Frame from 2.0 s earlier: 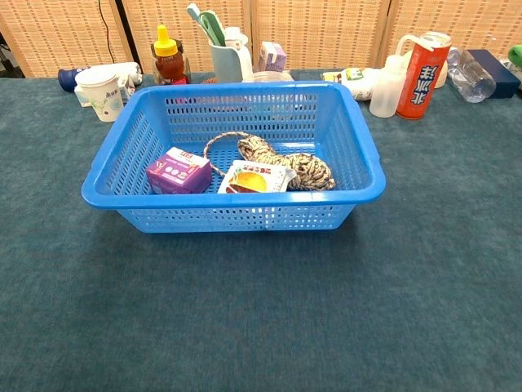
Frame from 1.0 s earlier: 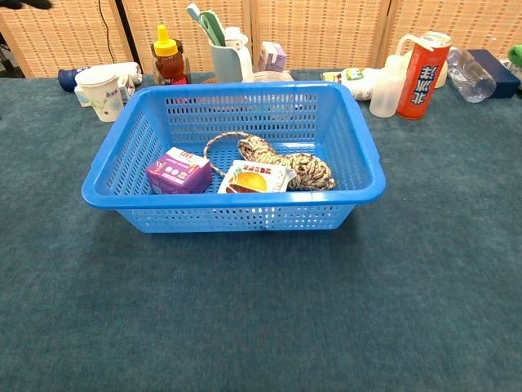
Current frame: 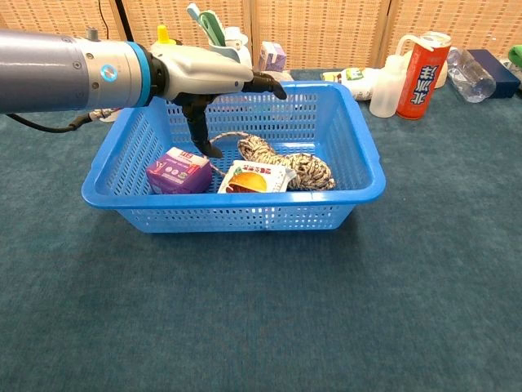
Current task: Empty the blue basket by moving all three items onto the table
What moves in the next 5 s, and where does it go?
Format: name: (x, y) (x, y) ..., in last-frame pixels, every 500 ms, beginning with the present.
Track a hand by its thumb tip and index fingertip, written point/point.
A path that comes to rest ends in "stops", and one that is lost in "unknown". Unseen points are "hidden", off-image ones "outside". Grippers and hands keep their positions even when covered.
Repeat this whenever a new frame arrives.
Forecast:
coiled speckled rope: (284, 163) (284, 163) (284, 162) (284, 161) (282, 164) (288, 145) (248, 46) hidden hidden hidden (92, 131)
five-fingered robot hand: (221, 156)/(285, 98) (236, 160)/(291, 114) (251, 168)/(296, 132) (255, 166)/(292, 138) (256, 170)/(278, 151) (265, 150)/(281, 131) (217, 62)/(231, 33) outside outside outside (55, 29)/(110, 0)

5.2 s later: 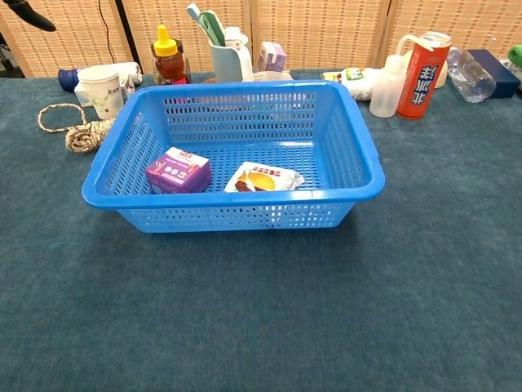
purple box: (179, 175) (179, 175) (179, 175) (179, 175) (179, 175) (180, 175) (182, 173) (190, 155) (181, 87) (80, 42) (65, 110)
five-fingered robot hand: (55, 29)/(110, 0) (143, 97)/(212, 20) (184, 164)/(247, 100) (175, 176)/(237, 116) (169, 187)/(232, 130) (161, 192)/(225, 139) (158, 189)/(216, 142) (169, 166)/(206, 135) (162, 101)/(194, 60) (65, 60)/(90, 13) (62, 93)/(94, 29)

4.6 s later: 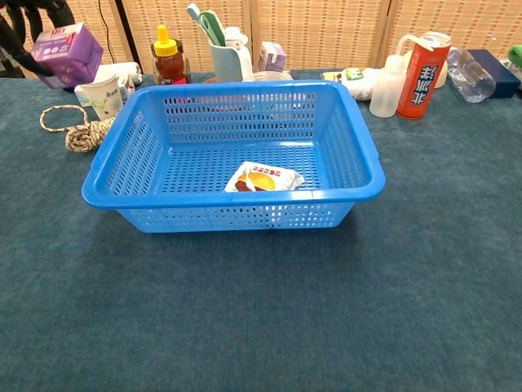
purple box: (68, 56) (65, 124) (63, 165) stops
white snack packet: (262, 181) (262, 181) (262, 181) (262, 181) (262, 181) (262, 181) (262, 181) (257, 183) (252, 156) (174, 86) (70, 78)
five-fingered robot hand: (53, 73)/(69, 27) (64, 97)/(100, 30) (118, 125)/(172, 48) (203, 170)/(264, 102) (224, 196)/(283, 134) (230, 204)/(290, 151) (233, 206)/(289, 159) (233, 203)/(277, 165) (236, 174)/(265, 135) (164, 109)/(184, 59) (64, 100)/(77, 53)

